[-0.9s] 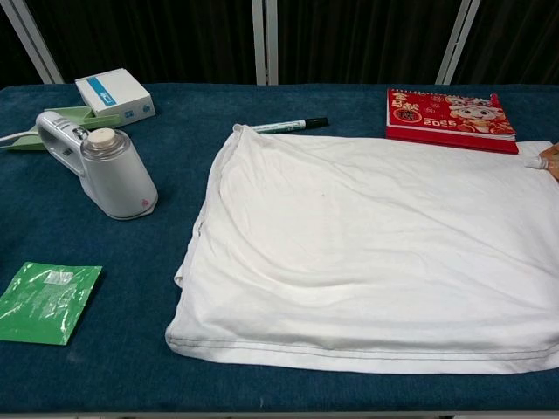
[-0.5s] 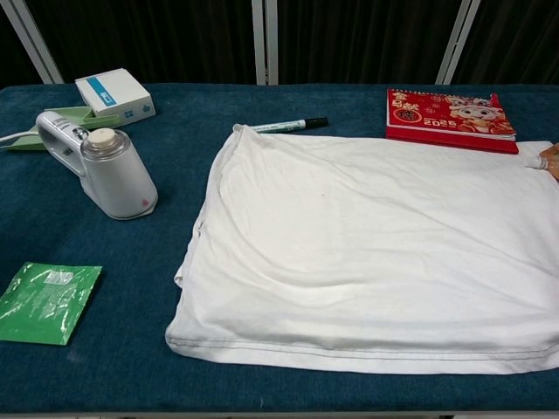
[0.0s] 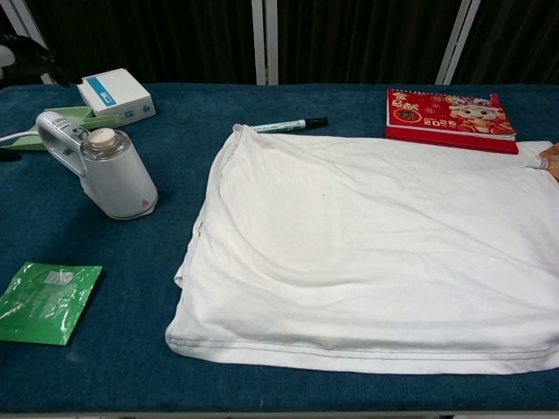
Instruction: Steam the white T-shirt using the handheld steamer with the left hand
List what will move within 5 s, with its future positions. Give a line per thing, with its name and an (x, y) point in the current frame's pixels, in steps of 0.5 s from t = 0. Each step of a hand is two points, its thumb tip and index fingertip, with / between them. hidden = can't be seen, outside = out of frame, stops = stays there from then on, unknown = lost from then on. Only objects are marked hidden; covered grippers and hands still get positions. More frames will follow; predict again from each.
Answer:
white handheld steamer: (104, 167) (104, 167) (104, 167) (104, 167) (102, 169) (96, 176) (96, 177) (134, 163) (202, 169) (268, 201) (267, 196)
five-fingered robot hand: (18, 157)/(66, 84) (56, 161)/(94, 116) (60, 168)/(92, 129) (59, 174)/(90, 136) (62, 182)/(87, 145) (67, 192)/(75, 162) (73, 194)/(73, 171) (106, 180)/(104, 157) (170, 183)/(175, 157) (235, 208)/(251, 182) (240, 207)/(252, 182)

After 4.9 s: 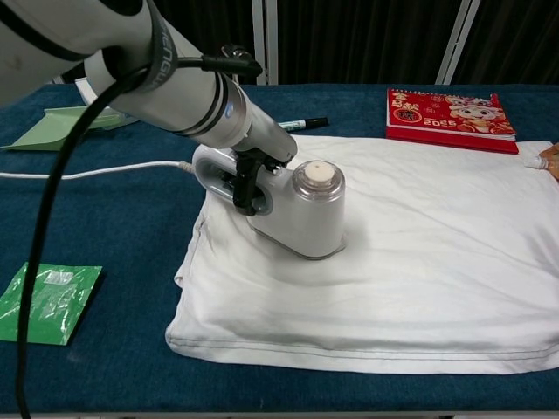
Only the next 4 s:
white handheld steamer: (279, 203) (218, 168) (246, 183) (275, 210) (228, 179) (181, 147) (154, 141) (139, 143) (138, 145)
five-fingered robot hand: (252, 213)/(264, 188) (196, 182)/(205, 159) (219, 197)/(230, 170) (246, 221)/(259, 193) (204, 194)/(214, 167) (162, 167)/(167, 141) (138, 161)/(140, 134) (125, 156)/(135, 123) (79, 128)/(101, 71)

